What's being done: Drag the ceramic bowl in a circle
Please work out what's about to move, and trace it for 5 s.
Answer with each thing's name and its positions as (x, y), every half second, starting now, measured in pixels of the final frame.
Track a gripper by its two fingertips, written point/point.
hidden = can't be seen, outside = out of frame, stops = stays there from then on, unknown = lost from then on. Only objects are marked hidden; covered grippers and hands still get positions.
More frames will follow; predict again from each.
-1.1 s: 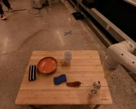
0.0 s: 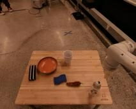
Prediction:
robot's right gripper: (104, 77)/(101, 65) (104, 77)/(101, 65) (104, 77)/(101, 65) (104, 77)/(101, 65) (92, 74)/(87, 63) (78, 73)/(73, 64) (67, 72)/(61, 64) (58, 74)/(52, 66) (54, 76)/(46, 69) stops

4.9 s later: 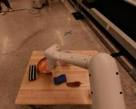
orange ceramic bowl: (47, 65) (48, 66) (51, 67) (51, 64) (42, 64) (40, 71) (49, 74) (56, 69) (51, 64) (43, 67) (43, 74)
black and white striped eraser: (32, 73) (32, 73) (32, 73) (32, 73) (32, 73) (28, 76) stops
blue sponge: (60, 80) (60, 80) (60, 80) (60, 80) (60, 80) (60, 80) (63, 80) (68, 79) stops
robot's right gripper: (54, 76)/(47, 69) (52, 75)/(50, 73) (57, 73)/(56, 73) (56, 70)/(56, 69) (48, 70)/(47, 69) (46, 76)/(46, 76) (56, 80)/(55, 80) (62, 75)/(62, 75) (56, 70)/(56, 70) (49, 71)/(48, 71) (49, 79)/(48, 79)

